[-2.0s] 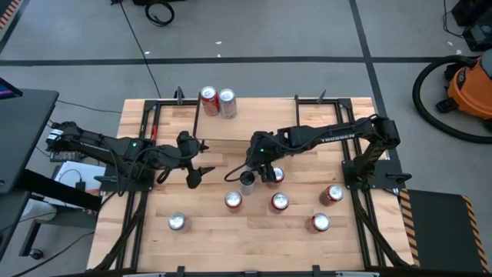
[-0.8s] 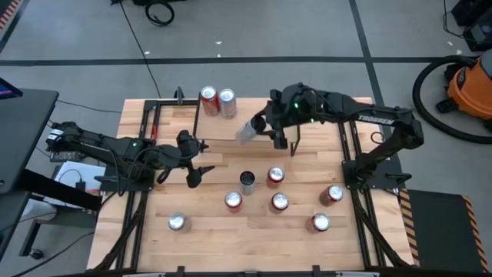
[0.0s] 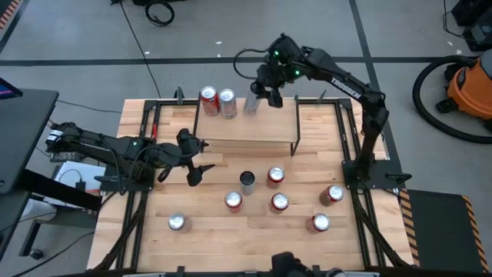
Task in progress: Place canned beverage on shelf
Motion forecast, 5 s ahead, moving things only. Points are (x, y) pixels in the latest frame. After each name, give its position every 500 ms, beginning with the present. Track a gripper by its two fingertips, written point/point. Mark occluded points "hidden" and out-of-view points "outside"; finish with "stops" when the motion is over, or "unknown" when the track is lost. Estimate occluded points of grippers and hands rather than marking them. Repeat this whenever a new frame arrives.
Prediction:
robot's right gripper: (256, 98)/(254, 85) (254, 99)/(252, 85) (253, 102)/(250, 87) (251, 101)/(249, 84) (256, 98)/(254, 79) (257, 101)/(257, 85) (258, 100)/(258, 85) (259, 116)/(260, 99) (243, 148)/(243, 131) (247, 183)/(242, 163) (246, 191)/(242, 169)

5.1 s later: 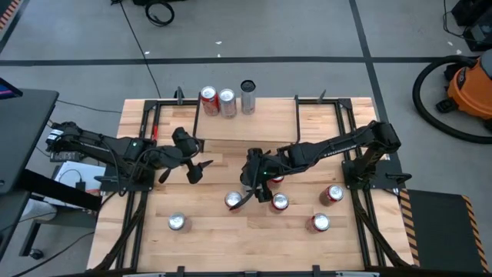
slim silver can with black lid: (247, 183) (246, 177) (245, 159) (245, 141) (246, 132) (248, 122) (249, 119) stops
robot's right gripper: (246, 190)/(242, 169) (245, 186)/(242, 170) (243, 168)/(240, 154) (244, 137)/(243, 121) (247, 118)/(247, 103) (248, 122)/(247, 107) (247, 122)/(246, 106) (246, 120)/(246, 101) (259, 127)/(262, 109) (257, 125)/(261, 110) (256, 121)/(260, 109)

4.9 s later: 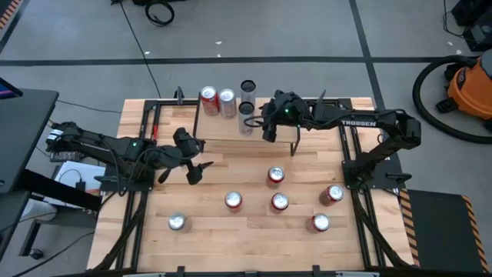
red soda can: (275, 178) (275, 178) (275, 178) (275, 176) (271, 165) (268, 155) (271, 116) (268, 101) stops
robot's right gripper: (255, 121)/(259, 109) (262, 136)/(264, 124) (270, 178)/(270, 161) (274, 185)/(274, 165) (273, 182)/(274, 167) (268, 161)/(268, 144) (270, 123)/(272, 106) (268, 106)/(271, 91) (264, 106)/(267, 91) stops

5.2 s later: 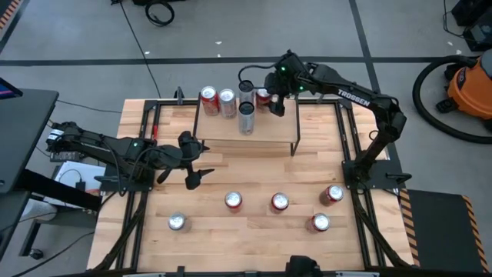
robot's left gripper: (210, 149)/(214, 169) (210, 149)/(215, 169) (208, 131)/(216, 151) (220, 120)/(228, 139) (223, 116)/(231, 134) (226, 114)/(233, 126) (224, 111)/(231, 121) (225, 110)/(231, 119) (221, 115)/(227, 125) (210, 113)/(216, 123) (206, 107)/(213, 116)
robot's right gripper: (263, 106)/(266, 88) (266, 107)/(269, 88) (273, 105)/(279, 85) (280, 114)/(289, 94) (279, 120)/(288, 101) (275, 124)/(283, 104) stops

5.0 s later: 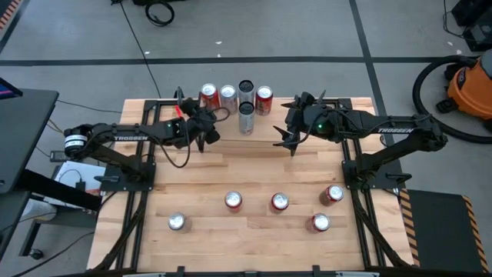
red soda can: (279, 203) (279, 203) (279, 203) (279, 203) (278, 199) (277, 193) (276, 187) (272, 165) (268, 138) (265, 123) (264, 119)
robot's left gripper: (206, 107)/(213, 116) (209, 110)/(216, 120) (218, 129)/(223, 140) (223, 148)/(226, 160) (224, 153)/(227, 165) (222, 152)/(226, 164) (218, 147)/(222, 159) stops
robot's right gripper: (273, 126)/(281, 106) (274, 128)/(282, 108) (270, 151)/(273, 129) (268, 181)/(266, 160) (278, 214)/(273, 193) (283, 215)/(278, 194) (279, 199)/(276, 183) (279, 166)/(280, 148) (270, 147)/(270, 129) (268, 130)/(269, 114) (264, 131)/(265, 112)

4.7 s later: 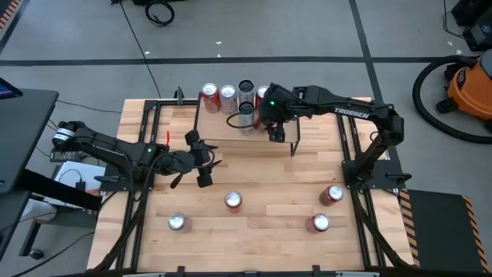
red soda can: (331, 195) (331, 195) (331, 195) (331, 195) (331, 195) hidden hidden hidden (288, 178) (284, 179) (283, 179)
robot's right gripper: (266, 130)/(267, 113) (264, 130)/(266, 110) (269, 129)/(271, 108) (286, 156)/(289, 134) (310, 187)/(317, 168) (323, 196)/(332, 179) (328, 204)/(339, 190) (312, 189)/(319, 176) (293, 186)/(291, 170) (288, 189)/(283, 170) (287, 187)/(286, 168)

